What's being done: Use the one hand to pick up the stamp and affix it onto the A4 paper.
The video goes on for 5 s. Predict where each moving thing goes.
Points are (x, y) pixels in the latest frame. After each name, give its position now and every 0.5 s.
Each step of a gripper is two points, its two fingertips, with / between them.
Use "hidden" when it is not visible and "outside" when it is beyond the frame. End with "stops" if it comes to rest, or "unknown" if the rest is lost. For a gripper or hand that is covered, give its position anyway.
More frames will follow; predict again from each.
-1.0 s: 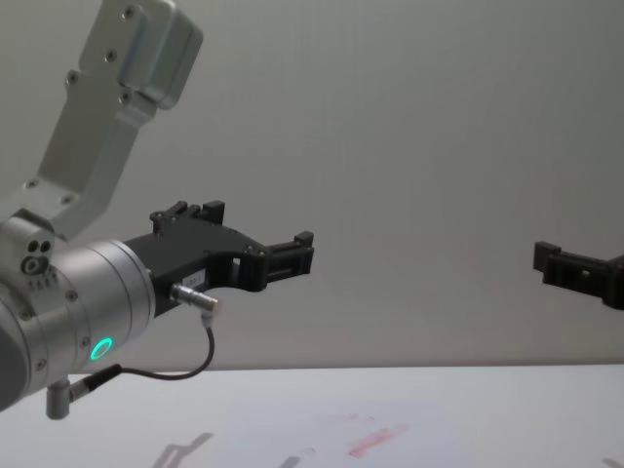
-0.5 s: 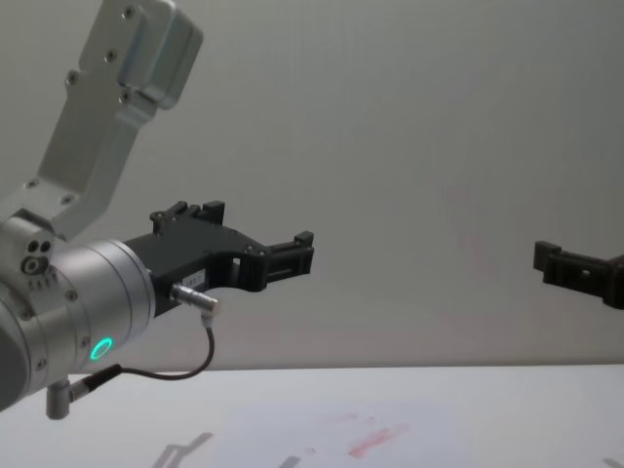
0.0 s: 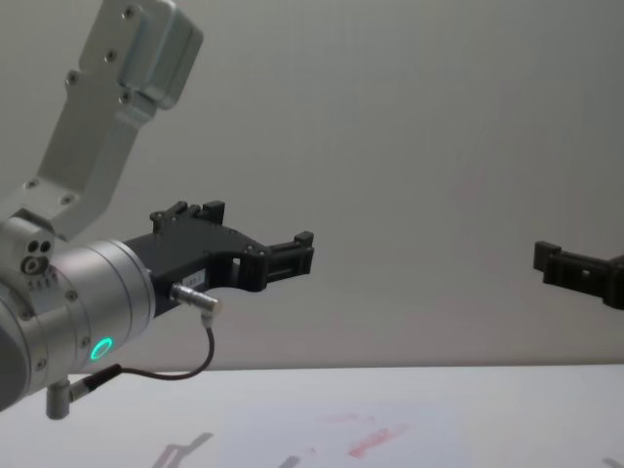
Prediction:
wooden stamp: hidden hidden hidden hidden hidden hidden hidden hidden hidden (537, 379) (442, 397)
right gripper: (541, 255)/(622, 227) (541, 255)/(622, 227) (576, 277)/(622, 249) outside outside outside outside outside outside (532, 378)/(559, 366) (435, 395)/(461, 381)

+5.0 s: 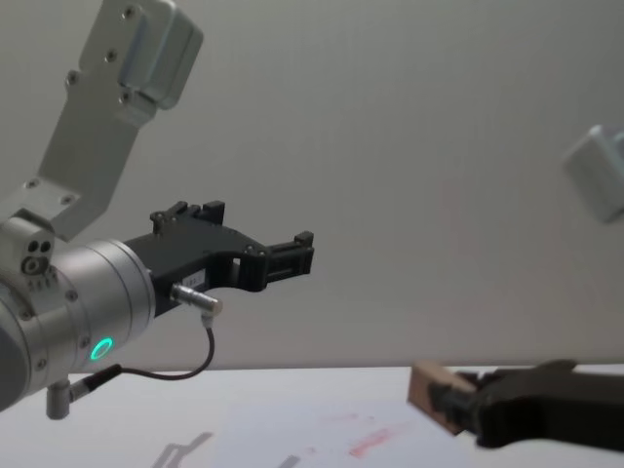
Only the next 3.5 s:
wooden stamp: (442, 397) (394, 463) (398, 466) (413, 441) (475, 329) (599, 322) hidden hidden
white paper with red marks: (341, 444) (341, 444) (350, 444) (359, 441) stops
right gripper: (435, 395)/(461, 381) (386, 464)/(413, 450) (391, 466)/(418, 461) (407, 439)/(434, 433) (470, 323)/(497, 314) (594, 318)/(622, 308) outside outside

